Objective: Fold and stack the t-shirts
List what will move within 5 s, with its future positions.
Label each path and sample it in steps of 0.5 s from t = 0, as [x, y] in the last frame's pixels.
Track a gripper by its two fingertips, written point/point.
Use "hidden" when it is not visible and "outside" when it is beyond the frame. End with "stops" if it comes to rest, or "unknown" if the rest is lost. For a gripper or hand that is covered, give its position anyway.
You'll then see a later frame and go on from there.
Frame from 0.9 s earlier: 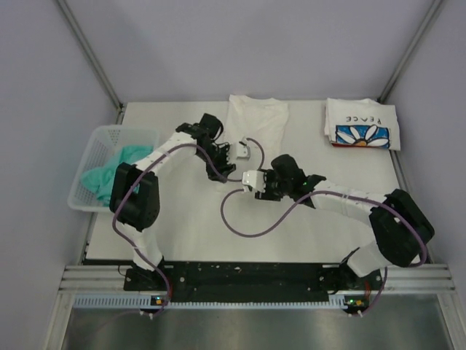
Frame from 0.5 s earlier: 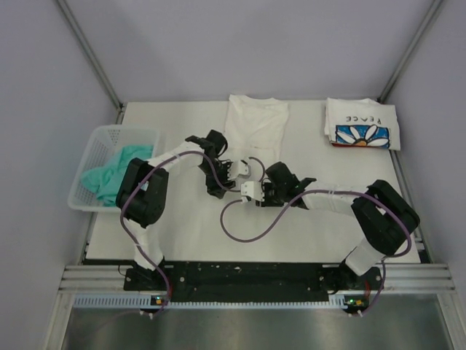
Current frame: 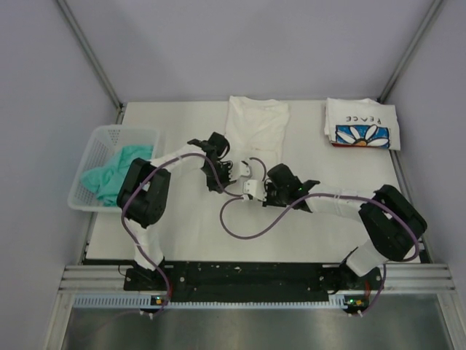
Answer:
white t-shirt with rose print: [254, 143] [253, 173] [251, 184] [253, 184] [254, 180] [257, 176] [258, 175] [258, 175] [258, 175] [259, 174] [254, 175]
robot's left gripper: [222, 193]/[222, 193] [209, 219]/[209, 219] [209, 200]/[209, 200] [222, 155]/[222, 155] [230, 144]/[230, 144] [231, 142]/[231, 143] [218, 139]/[221, 142] [246, 144]/[246, 144] [231, 147]/[231, 147] [215, 136]/[217, 138] [214, 158]/[216, 160]
robot's right gripper: [271, 197]/[271, 196] [266, 225]/[266, 224] [273, 211]/[273, 211] [286, 165]/[286, 164] [289, 152]/[290, 152] [287, 151]/[287, 151] [286, 145]/[303, 142] [280, 151]/[280, 151] [276, 150]/[280, 151] [284, 157]/[301, 163] [277, 168]/[277, 168]

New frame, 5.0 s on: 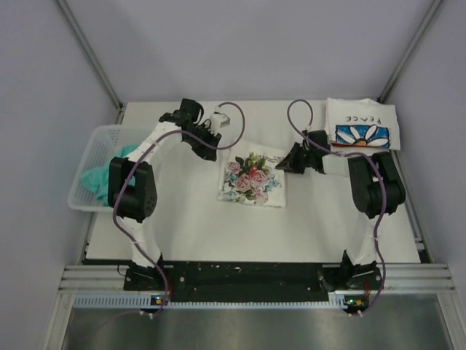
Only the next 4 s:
white t-shirt with rose print: [253, 175] [290, 150] [327, 125] [350, 113] [367, 109] [372, 123] stops
robot's left gripper: [213, 157]/[216, 159] [197, 150]/[200, 152] [193, 153]/[197, 157] [193, 154]/[197, 158] [192, 154]/[196, 158] [188, 157]/[193, 162] [180, 165]/[186, 173] [174, 185]/[185, 195] [168, 178]/[182, 183]
robot's right gripper: [277, 168]/[277, 168] [292, 135]/[292, 135] [344, 96]/[344, 96] [360, 82]/[361, 82] [384, 78]/[384, 77] [404, 82]/[431, 72] [337, 92]/[367, 85] [303, 178]/[326, 176] [316, 180]/[342, 180]

